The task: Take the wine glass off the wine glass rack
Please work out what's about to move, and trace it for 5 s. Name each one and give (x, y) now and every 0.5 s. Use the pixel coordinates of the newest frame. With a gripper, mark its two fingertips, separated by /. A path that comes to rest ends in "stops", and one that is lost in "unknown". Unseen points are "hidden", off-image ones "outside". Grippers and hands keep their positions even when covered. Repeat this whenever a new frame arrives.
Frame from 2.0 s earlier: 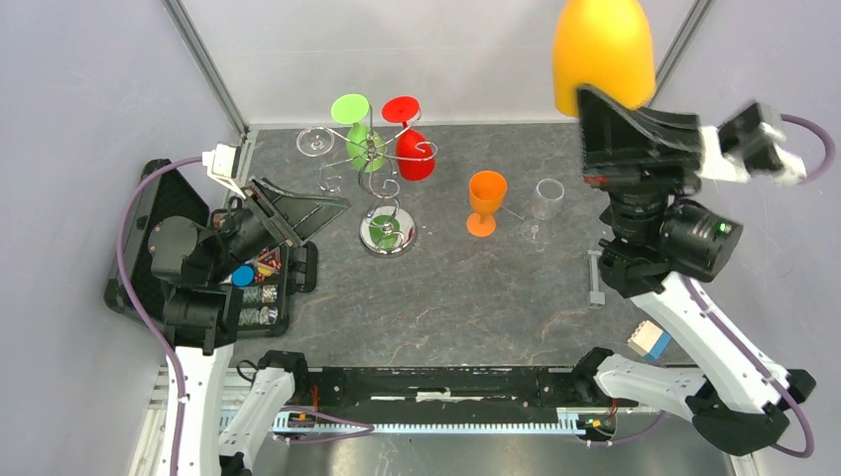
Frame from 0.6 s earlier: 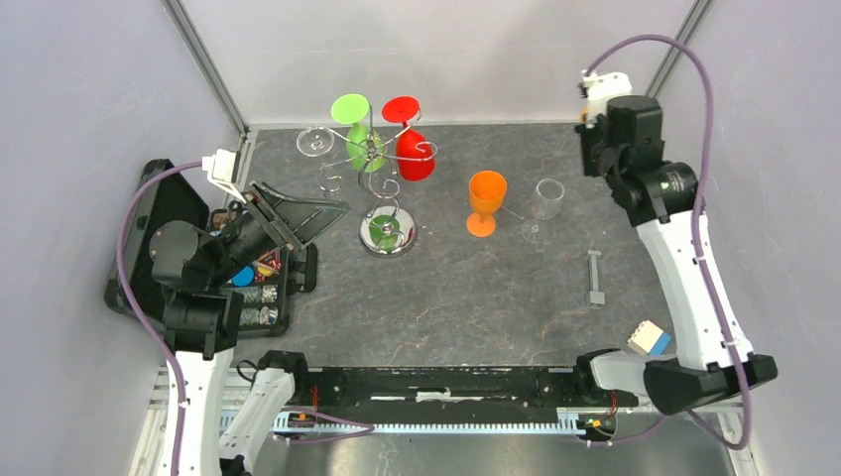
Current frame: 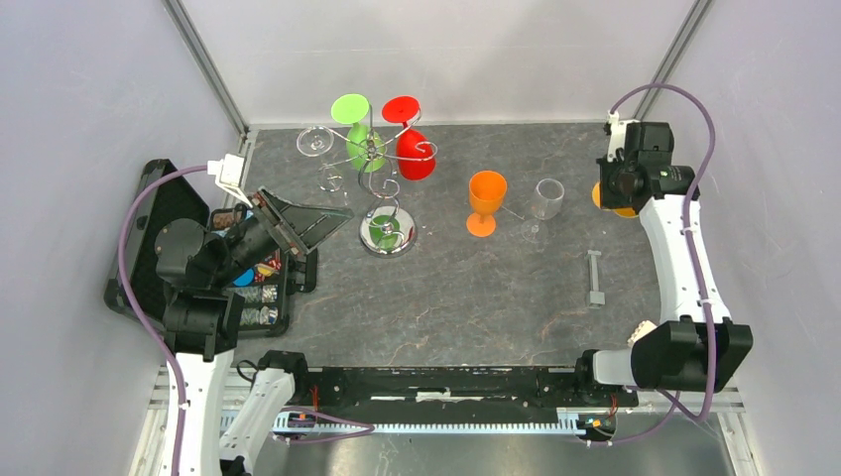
yellow wine glass: (619, 196) (604, 214) (597, 222) (587, 219) stops
robot's left gripper: (343, 207)/(351, 207) (339, 215)/(353, 215) (336, 218)/(354, 218) (335, 218)/(353, 216) (319, 199)/(343, 192) (298, 166)/(324, 150) (284, 155)/(308, 135) (302, 146)/(314, 129) (309, 151)/(318, 138) (307, 150)/(312, 142) (310, 144)/(310, 143)
robot's right gripper: (608, 200)/(608, 200) (590, 220)/(590, 220) (583, 228)/(583, 228) (579, 216)/(589, 214) (571, 186)/(593, 183) (549, 191)/(567, 187) (540, 203)/(554, 200) (538, 207)/(550, 204) (536, 213)/(548, 210) stops

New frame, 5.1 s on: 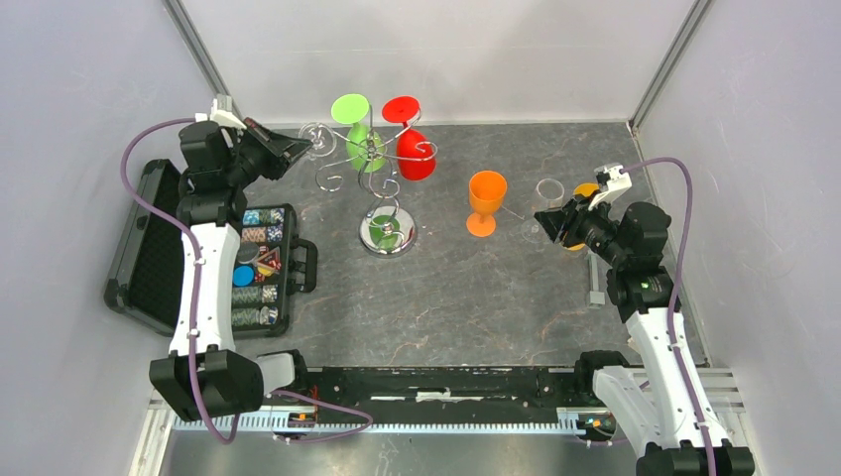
clear wine glass: (323, 160) (321, 152) (322, 143) (328, 154) (317, 180) (309, 218) (358, 234) (384, 246) (386, 253) (414, 246) (461, 229)
robot's left gripper: (310, 143)/(310, 143) (308, 134)/(308, 134) (308, 120)/(308, 120) (321, 133)/(321, 133) (304, 163)/(304, 163) (293, 212)/(293, 212) (354, 236)/(354, 236) (374, 242)/(374, 242) (376, 252)/(376, 252) (371, 254)/(371, 247) (385, 259)/(386, 252)
robot's right gripper: (537, 212)/(547, 210) (538, 212)/(547, 209) (537, 211)/(548, 208) (537, 211)/(549, 208) (530, 218)/(545, 211) (497, 243)/(511, 226) (442, 284)/(451, 252) (397, 283)/(408, 249) (373, 265)/(377, 251) (388, 247)/(388, 247) (483, 203)/(483, 203)

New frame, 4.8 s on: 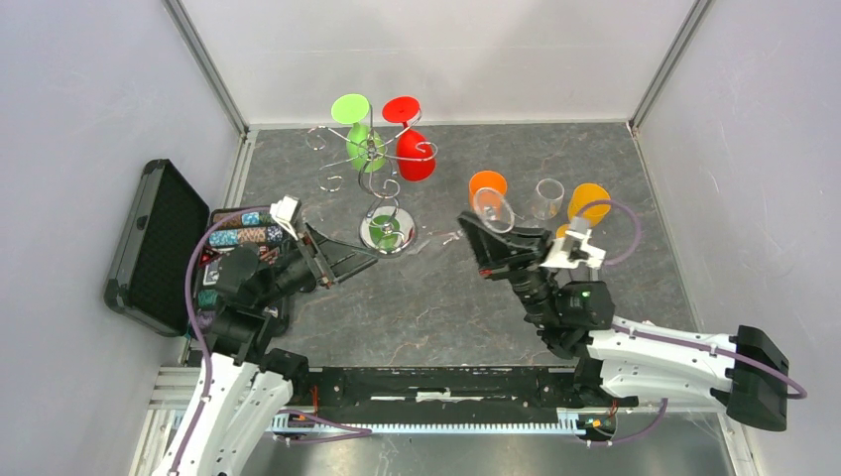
clear wine glass: (460, 229) (463, 229) (456, 235) (452, 235) (447, 233) (448, 233) (449, 234) (449, 234) (441, 222) (426, 232) (445, 245)
robot's left gripper: (377, 257)/(379, 251) (397, 257)/(392, 252) (404, 256)/(400, 251) (407, 248)/(404, 245) (406, 241)/(404, 238) (405, 241)/(404, 239) (407, 243)/(403, 238) (406, 242)/(406, 242) (404, 230)/(404, 230) (401, 236)/(401, 236) (429, 242)/(429, 242)
robot's right gripper: (463, 212)/(463, 212) (489, 199)/(489, 199) (479, 204)/(479, 204) (484, 204)/(484, 204) (475, 206)/(475, 206) (476, 208)/(476, 208) (480, 210)/(480, 210) (485, 210)/(485, 210) (480, 218)/(482, 217) (460, 269)/(479, 257) (505, 256)/(537, 251)

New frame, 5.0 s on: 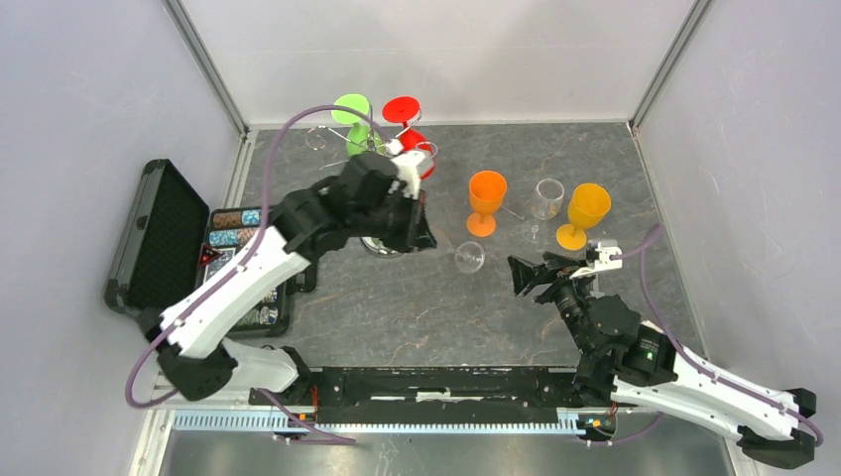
clear wine glass: (447, 246) (477, 255) (485, 256) stops
green wine glass: (359, 134) (359, 134) (359, 134) (359, 134) (359, 134) (359, 134) (359, 134) (360, 135) (356, 133) (352, 126) (349, 116)
robot's left gripper: (435, 243)/(435, 243) (477, 256)/(477, 256) (485, 253)/(487, 254) (477, 231)/(502, 248) (417, 152)/(457, 169) (306, 109)/(331, 96) (326, 104)/(345, 90) (338, 112)/(351, 102) (345, 105)/(347, 103) (348, 98)/(348, 98) (340, 86)/(340, 86)
robot's right gripper: (510, 255)/(541, 252) (537, 256)/(568, 258) (539, 258)/(570, 261) (539, 259)/(570, 262) (538, 259)/(568, 262) (529, 260)/(559, 261) (525, 260)/(555, 262) stops

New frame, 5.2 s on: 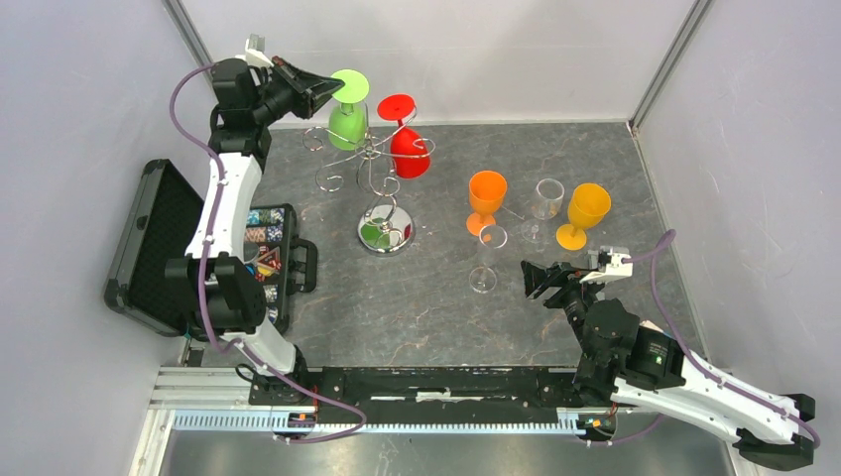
green wine glass: (348, 112) (349, 115) (356, 118) (361, 113) (368, 112) (354, 120) (321, 115) (282, 102) (319, 100) (363, 144) (407, 187)
robot's left gripper: (342, 82)/(342, 82) (347, 88)/(347, 88) (354, 92)/(354, 92) (354, 82)/(354, 82) (367, 84)/(367, 84) (355, 93)/(355, 93) (320, 87)/(320, 87) (274, 71)/(274, 71) (294, 82)/(294, 82) (345, 156)/(345, 156) (361, 171)/(361, 171)
robot's right gripper: (523, 260)/(551, 262) (522, 260)/(551, 262) (524, 260)/(552, 262) (525, 260)/(553, 262) (526, 260)/(553, 262) (526, 260)/(553, 262) (524, 260)/(553, 263) (512, 259)/(542, 256) (480, 255)/(506, 240) (477, 244)/(487, 219) (459, 242)/(461, 216)

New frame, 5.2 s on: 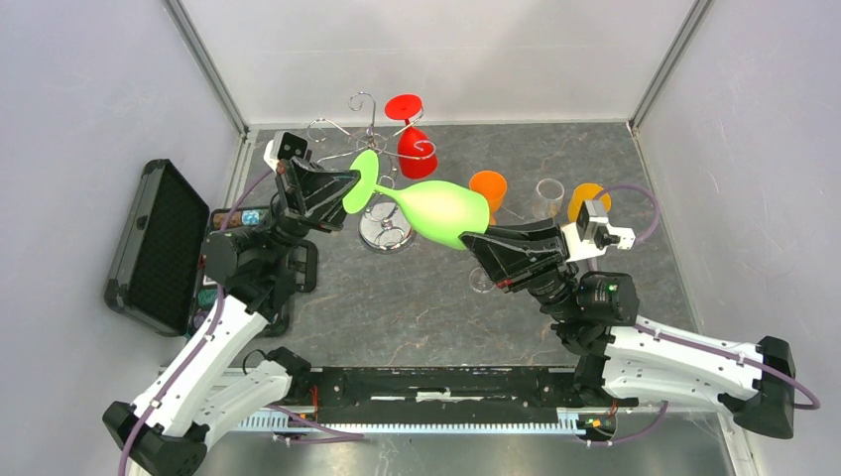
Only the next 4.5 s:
green wine glass: (426, 206) (462, 187) (549, 186) (561, 211) (557, 240) (548, 261) (544, 262) stops
robot's left gripper: (362, 171)/(362, 171) (392, 180)/(348, 161) (392, 185)/(386, 188) (390, 199)/(403, 202) (369, 203)/(390, 208) (363, 209)/(386, 217) (363, 209)/(387, 217) (363, 197)/(388, 204) (383, 138)/(405, 135) (391, 130)/(412, 119)
robot's right gripper: (462, 231)/(462, 226) (480, 223)/(480, 223) (552, 201)/(552, 201) (553, 247)/(553, 247) (540, 266)/(540, 266) (534, 269)/(534, 269) (529, 272)/(532, 270) (521, 254)/(543, 243) (531, 225)/(560, 214) (527, 241)/(555, 231)

